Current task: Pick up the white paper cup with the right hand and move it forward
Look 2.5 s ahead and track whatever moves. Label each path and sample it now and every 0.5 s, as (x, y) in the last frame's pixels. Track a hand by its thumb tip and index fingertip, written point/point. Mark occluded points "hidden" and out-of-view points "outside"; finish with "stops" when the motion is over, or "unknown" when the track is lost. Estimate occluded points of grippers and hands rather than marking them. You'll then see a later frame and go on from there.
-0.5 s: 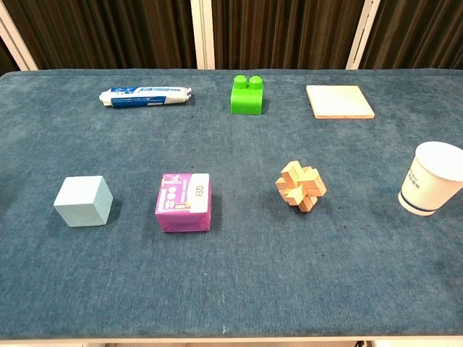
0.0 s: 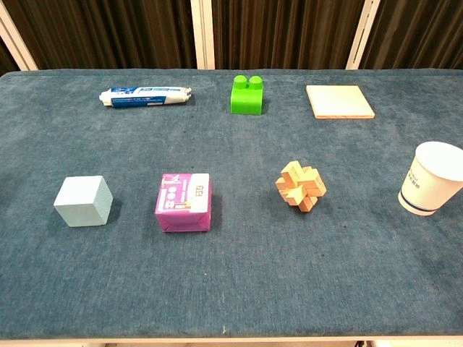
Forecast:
white paper cup: (432, 178) (432, 178) (425, 155) (316, 107) (269, 136) (265, 137)
five-fingered robot hand: outside (444, 202)/(392, 128) (424, 173)/(402, 127) (314, 123)/(295, 75) (266, 150)/(250, 102) (270, 153)/(240, 93)

